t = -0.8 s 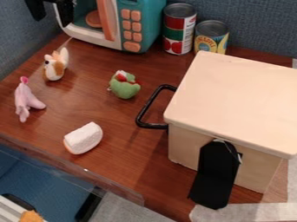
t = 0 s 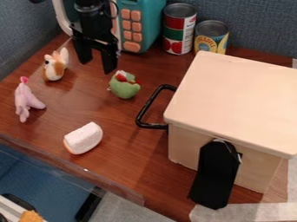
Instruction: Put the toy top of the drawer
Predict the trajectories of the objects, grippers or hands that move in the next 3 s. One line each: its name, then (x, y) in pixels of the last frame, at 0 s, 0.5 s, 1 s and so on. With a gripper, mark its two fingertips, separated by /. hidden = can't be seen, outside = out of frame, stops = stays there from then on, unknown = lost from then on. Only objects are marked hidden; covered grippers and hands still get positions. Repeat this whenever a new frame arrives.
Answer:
green plush toy: (124, 85) (127, 86) (125, 85) (139, 51) (174, 63) (202, 86) (201, 89)
black robot gripper: (85, 62)/(110, 72) (110, 75)/(134, 86) (115, 74)/(133, 83) (130, 38)/(148, 48) (168, 49)/(185, 61) (199, 73)/(215, 88) (194, 75)/(215, 95)

